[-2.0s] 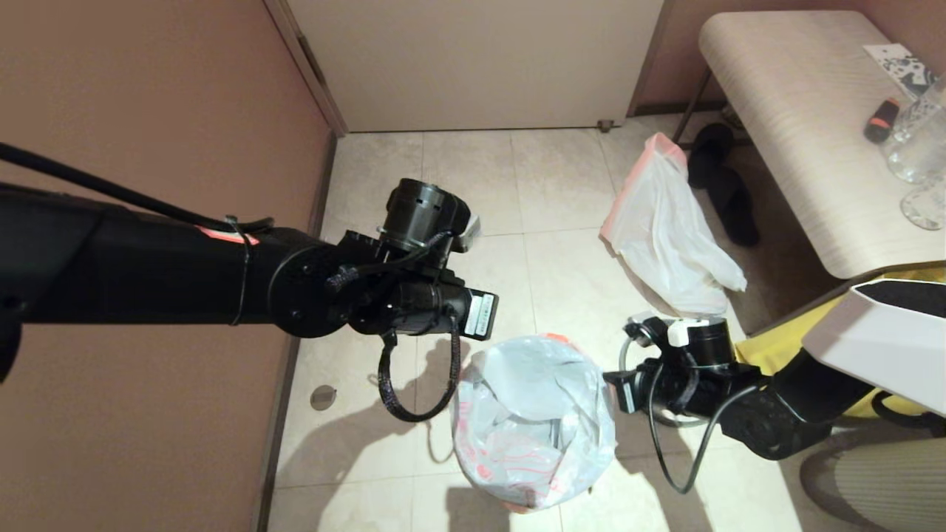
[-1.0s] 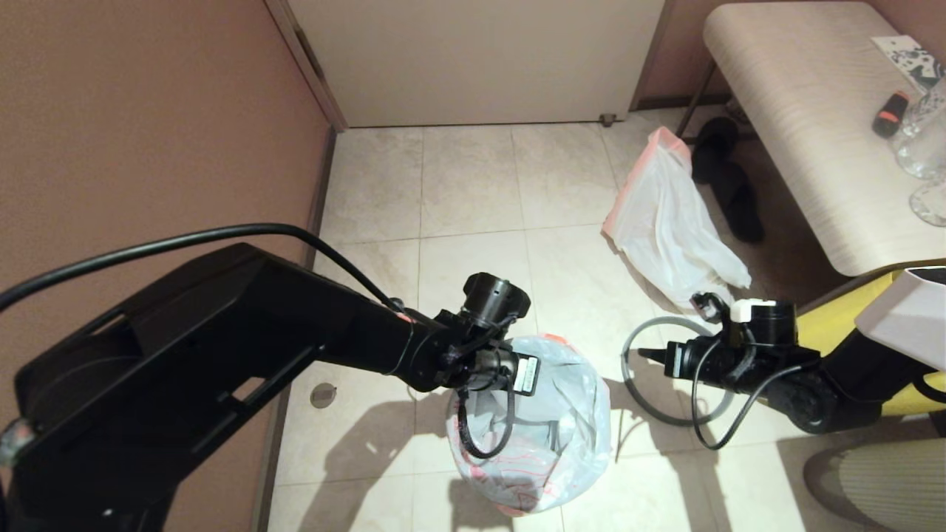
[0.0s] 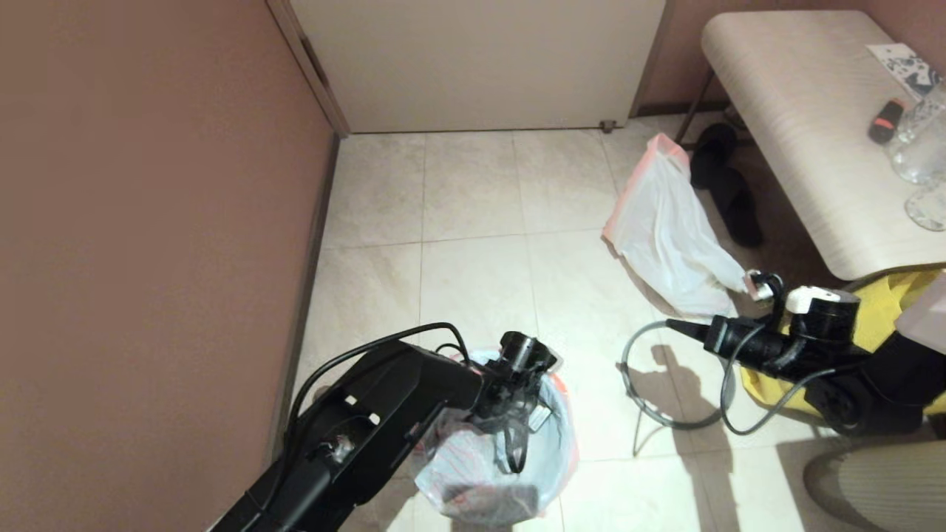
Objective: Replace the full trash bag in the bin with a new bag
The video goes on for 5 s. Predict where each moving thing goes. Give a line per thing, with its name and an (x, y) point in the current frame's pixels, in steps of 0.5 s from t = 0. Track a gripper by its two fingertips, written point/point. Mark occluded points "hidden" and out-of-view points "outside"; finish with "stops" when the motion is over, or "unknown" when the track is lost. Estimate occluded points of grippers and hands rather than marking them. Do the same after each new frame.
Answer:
round trash bin: (497, 437) (484, 435) (503, 392) (522, 373) (522, 380) (512, 386) (513, 387) (526, 382) stops
white trash bag with pink trim: (495, 439) (482, 437) (503, 391) (523, 371) (523, 379) (512, 386) (513, 387) (527, 380) stops
robot's left gripper: (515, 414)/(516, 414) (509, 397)/(509, 397) (522, 364)/(523, 365) (526, 359)/(526, 360) (522, 365)/(523, 365) (505, 397)/(506, 398) (513, 364)/(514, 364) (508, 297)/(509, 297) (420, 233)/(421, 233) (395, 197)/(397, 197) (406, 206)/(407, 206)
robot's right gripper: (665, 320)/(666, 320) (664, 320)/(665, 320) (664, 321)/(665, 321) (665, 321)/(665, 321) (663, 321)/(664, 322) (662, 323)/(662, 323) (658, 325)/(659, 325) (658, 326)/(659, 327) (700, 367)/(701, 367) (728, 383)/(729, 383) (746, 372)/(747, 372)

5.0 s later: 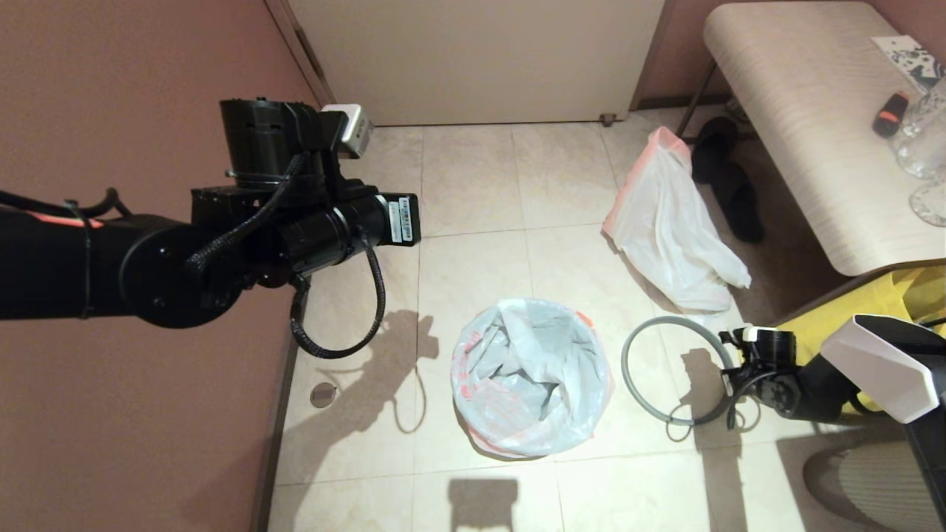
gray plastic bin ring: (678, 371) (678, 371) (678, 394) (679, 414) (681, 357) (684, 300) (615, 282) (540, 331) (509, 361) (519, 365) (525, 368)
robot's left gripper: (406, 206)/(407, 206) (428, 228)/(430, 228) (438, 231)/(439, 231) (434, 225)/(435, 225) (431, 219)/(432, 219) (430, 202)/(431, 202) (420, 181)/(421, 181) (400, 159)/(401, 159) (398, 159)/(399, 159) (392, 151)/(393, 151) (388, 145)/(389, 145)
robot's right gripper: (746, 372)/(747, 372) (726, 383)/(752, 381) (720, 414)/(743, 412) (731, 435)/(736, 434) (733, 401)/(738, 401) (760, 310)/(767, 310) (700, 250)/(707, 249) (629, 306)/(636, 303) (577, 331)/(584, 328) (590, 336)/(596, 333) (597, 341)/(602, 338)

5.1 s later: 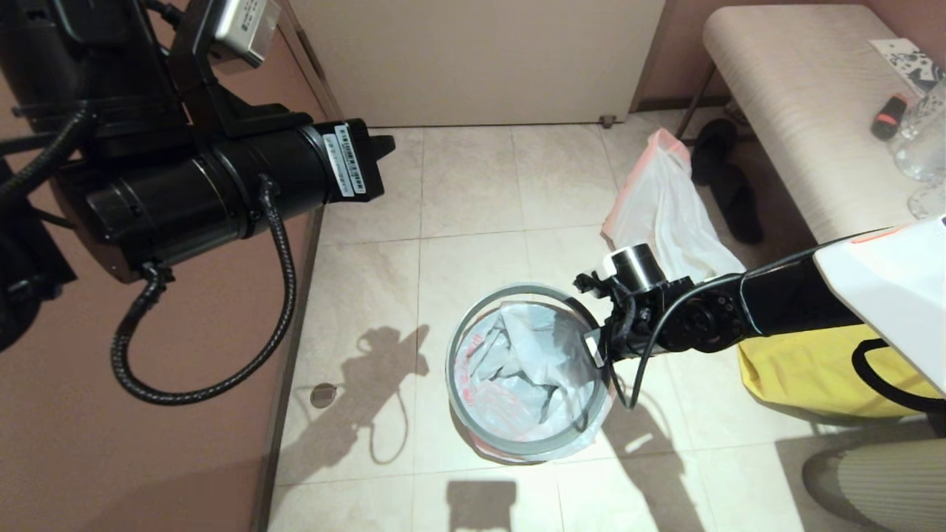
robot's left gripper: (387, 144)/(388, 144) (389, 146)/(390, 145) (390, 146)/(391, 146) (387, 145)/(389, 145) (386, 145)/(387, 145) (383, 143)/(385, 143) (387, 148)/(388, 148) (389, 149)/(390, 149) (391, 161)/(392, 161) (392, 167)/(393, 167) (418, 249)/(419, 250)
robot's right gripper: (598, 342)/(604, 340) (603, 352)/(609, 350) (591, 346)/(597, 343) (585, 342)/(591, 339) (583, 335)/(589, 332) (597, 334)/(603, 331) (597, 343)/(602, 341) (592, 345)/(597, 342) (588, 347)/(593, 345) (577, 348)/(610, 333) (593, 362)/(645, 346)

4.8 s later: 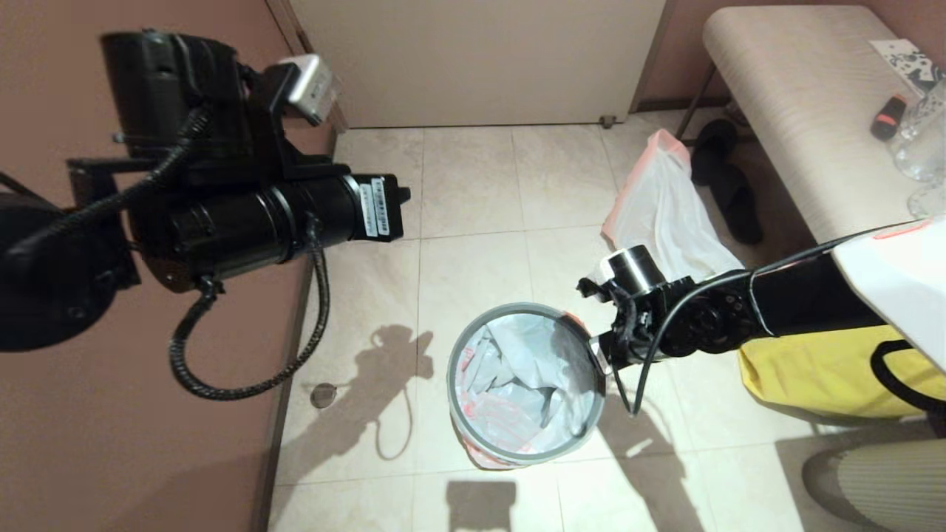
robot's left gripper: (403, 195)/(404, 195) (428, 314)/(429, 314) (440, 353)/(441, 353) (442, 376)/(443, 376) (443, 382)/(444, 383) (451, 383)/(452, 383) stops
robot's right gripper: (589, 355)/(634, 337) (598, 347)/(631, 340) (614, 346)/(615, 346) (618, 347)/(619, 347) (610, 350)/(611, 350) (606, 350)/(607, 350) (605, 346)/(607, 345) (607, 337)/(608, 337) (597, 346)/(598, 346) (594, 355)/(595, 354) (592, 357)/(593, 357)

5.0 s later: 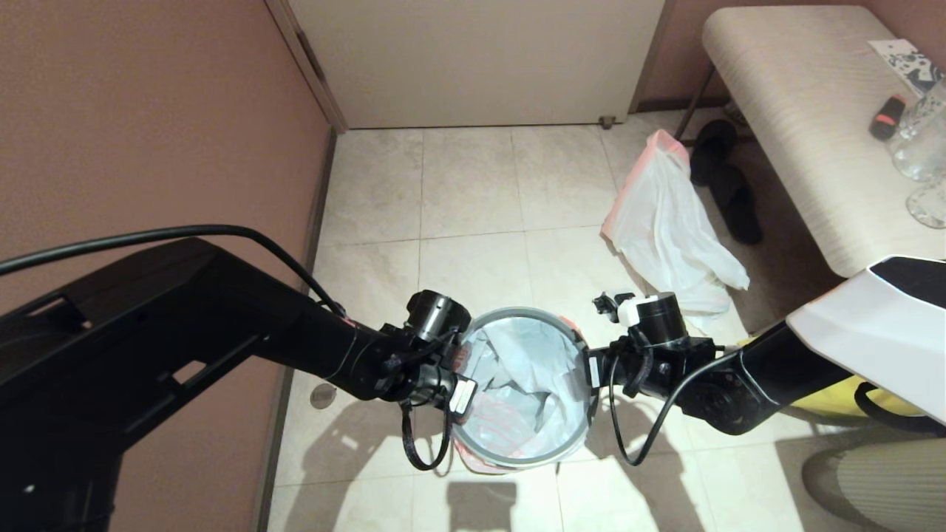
robot's left gripper: (448, 390)/(449, 390) (446, 394)/(447, 395) (453, 369)/(454, 369) (445, 344)/(446, 344) (361, 290)/(362, 290) (142, 275)/(144, 275) outside outside outside outside outside
robot's right gripper: (592, 357)/(593, 357) (591, 360)/(592, 360) (592, 355)/(593, 355) (605, 325)/(606, 325) (687, 260)/(688, 260) (897, 310)/(900, 310) outside outside outside outside outside

